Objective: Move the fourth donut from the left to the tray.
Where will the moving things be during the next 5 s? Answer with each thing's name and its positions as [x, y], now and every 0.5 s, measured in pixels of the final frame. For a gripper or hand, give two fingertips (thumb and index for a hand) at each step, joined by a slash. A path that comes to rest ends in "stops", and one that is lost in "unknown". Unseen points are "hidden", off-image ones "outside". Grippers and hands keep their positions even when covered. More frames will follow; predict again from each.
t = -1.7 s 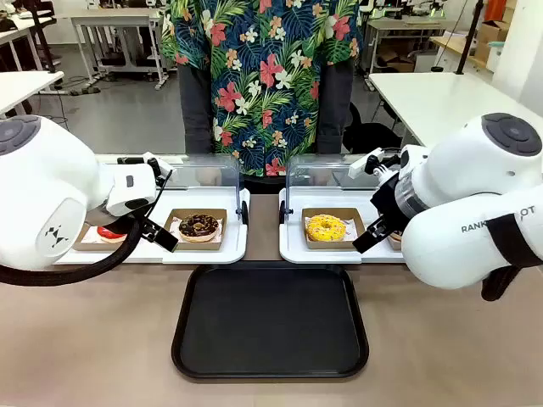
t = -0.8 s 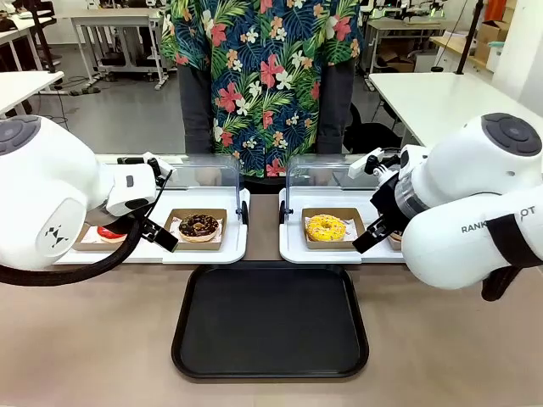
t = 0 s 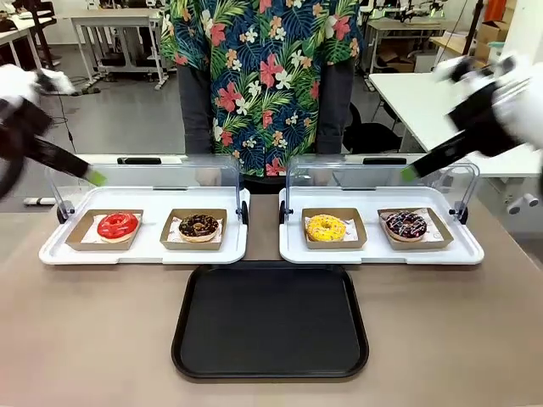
robot's left gripper: [101, 183]/[78, 172] [24, 172]/[17, 160] [5, 169]/[5, 157] stops
robot's right gripper: [436, 160]/[410, 173] [524, 140]/[511, 149] outside outside stops

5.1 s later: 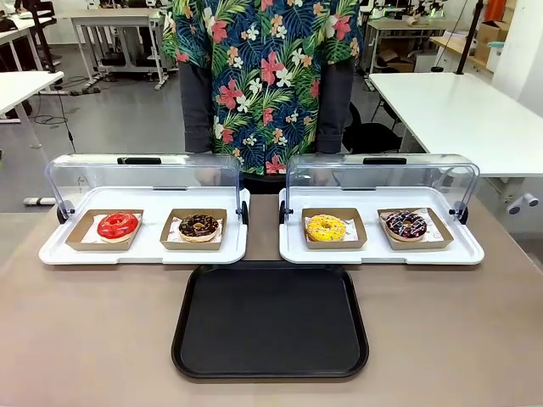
hand on the left: [219, 184]/[212, 193] [219, 184]/[212, 193] [219, 184]/[212, 193] [219, 184]/[212, 193] [219, 184]/[212, 193] [220, 184]/[213, 193] [221, 184]/[215, 193] [221, 184]/[215, 193] [220, 184]/[214, 193] [213, 184]/[207, 193] [202, 185]/[196, 194]
hand on the right: [315, 183]/[321, 193] [315, 183]/[321, 193] [315, 183]/[321, 193] [315, 183]/[321, 193] [315, 183]/[321, 193] [315, 183]/[321, 193] [318, 182]/[324, 192] [341, 168]/[347, 181] [414, 121]/[417, 144] [415, 137]/[421, 159] [413, 143]/[420, 162]

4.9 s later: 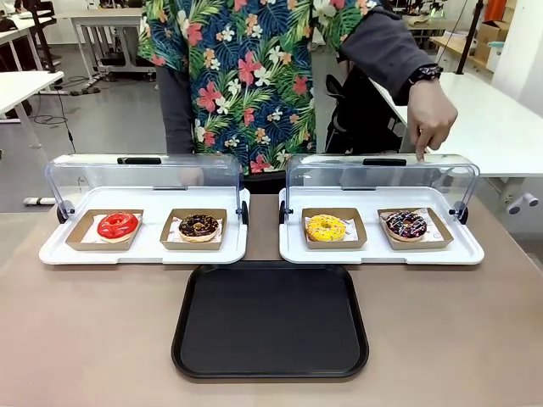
hand on the left: [201, 185]/[195, 194] [205, 185]/[199, 194] [210, 185]/[203, 194] [214, 185]/[207, 194] stops
robot's right gripper: outside outside outside [519, 143]/[516, 157] [481, 184]/[489, 215] [466, 205]/[477, 242] [469, 202]/[480, 239] [449, 209]/[458, 242] [435, 221]/[445, 253] [434, 221]/[443, 251] [433, 230]/[440, 249]

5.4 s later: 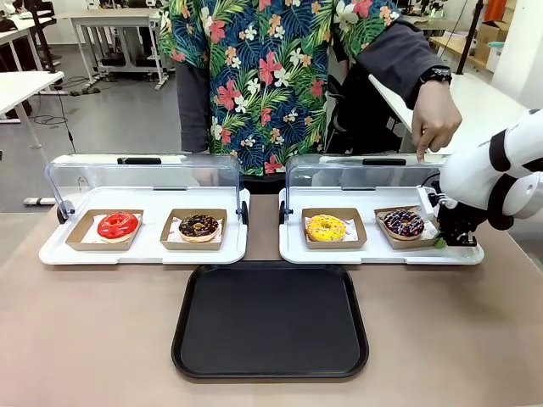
chocolate donut with white drizzle and sprinkles in a paper box: [410, 226] [410, 226] [410, 226] [400, 206] [378, 208] [361, 214] [344, 222] [295, 251] [270, 271] [261, 293] [259, 301]
hand on the right: [416, 144]/[420, 162] [416, 144]/[420, 162] [416, 144]/[420, 162] [339, 123]/[342, 129] [315, 181]/[321, 192] stops
robot's right gripper: [435, 242]/[437, 248] [437, 246]/[437, 246] [436, 246]/[436, 247] [425, 230]/[425, 231] [392, 237]/[392, 238] [385, 242]/[385, 242] [370, 246]/[370, 247] [318, 281]/[318, 282] [297, 306]/[297, 307] [289, 327]/[289, 327] [289, 331]/[289, 336]

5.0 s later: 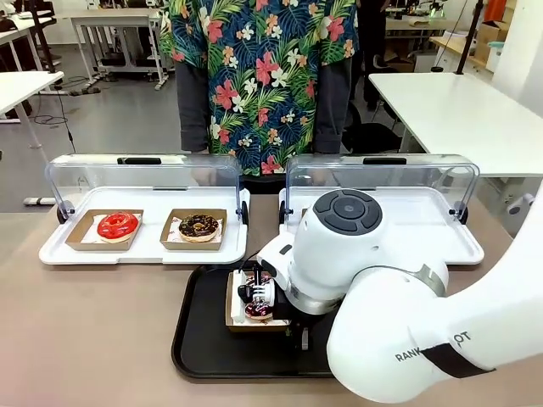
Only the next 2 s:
robot's right gripper: [289, 331]/[289, 336] [289, 322]/[290, 341] [286, 297]/[287, 339] [293, 286]/[296, 334] [293, 290]/[295, 338]

